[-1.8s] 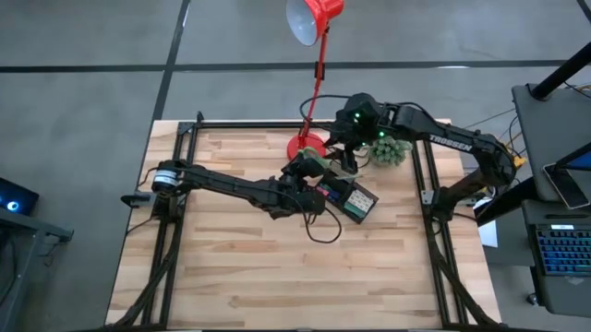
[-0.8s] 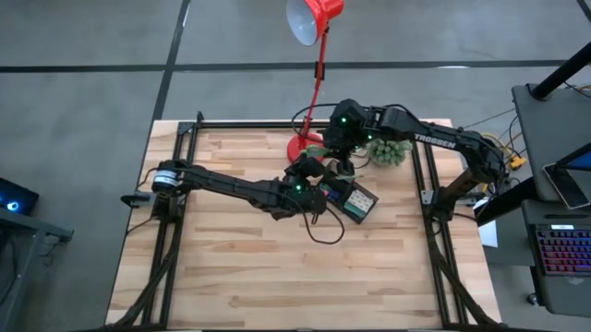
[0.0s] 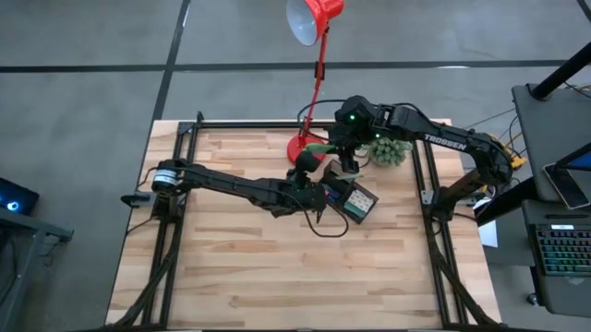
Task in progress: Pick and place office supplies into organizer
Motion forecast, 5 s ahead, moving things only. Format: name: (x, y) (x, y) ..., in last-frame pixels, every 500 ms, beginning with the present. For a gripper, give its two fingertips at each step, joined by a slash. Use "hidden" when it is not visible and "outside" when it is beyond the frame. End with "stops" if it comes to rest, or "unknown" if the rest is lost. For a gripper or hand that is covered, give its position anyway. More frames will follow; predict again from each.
robot's left gripper: (309, 151)/(304, 160) (301, 148)/(296, 160) (282, 141)/(284, 157) (286, 156)/(289, 176) (296, 142)/(299, 162) (304, 136)/(307, 155) (307, 142)/(307, 143) (305, 140)/(305, 141) (303, 141)/(303, 142) (311, 141)/(312, 142) (312, 142)/(312, 144)
robot's right gripper: (326, 153)/(326, 152) (324, 152)/(324, 151) (327, 152)/(327, 151) (329, 150)/(329, 149) (328, 153)/(327, 151) (327, 153)/(327, 152) (327, 152)/(327, 151) (327, 153)/(327, 144) (326, 151)/(325, 138) (321, 150)/(320, 137) (320, 144)/(320, 143)

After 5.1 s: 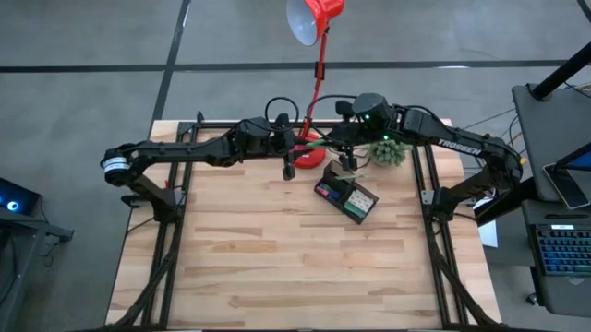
green-handled scissors: (322, 142) (330, 125) (338, 129) (339, 151) (335, 158) (332, 161) stops
robot's left gripper: (312, 141)/(312, 145) (300, 139)/(303, 156) (272, 140)/(276, 156) (257, 141)/(261, 158) (264, 146)/(268, 162) (266, 148)/(270, 163) stops
robot's right gripper: (320, 144)/(320, 142) (322, 123)/(322, 122) (342, 118)/(342, 117) (343, 146)/(344, 145) (334, 156)/(334, 155) (332, 156)/(333, 155) (332, 159)/(332, 158) (332, 162)/(334, 159) (334, 160)/(339, 152) (347, 182)/(350, 172) (367, 196)/(367, 194)

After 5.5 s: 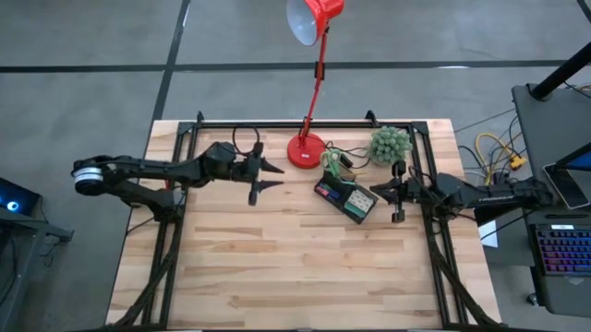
robot's left gripper: (284, 170)/(283, 180) (256, 176)/(256, 176) (243, 177)/(243, 177) (241, 194)/(241, 194) (234, 196)/(234, 196) stops

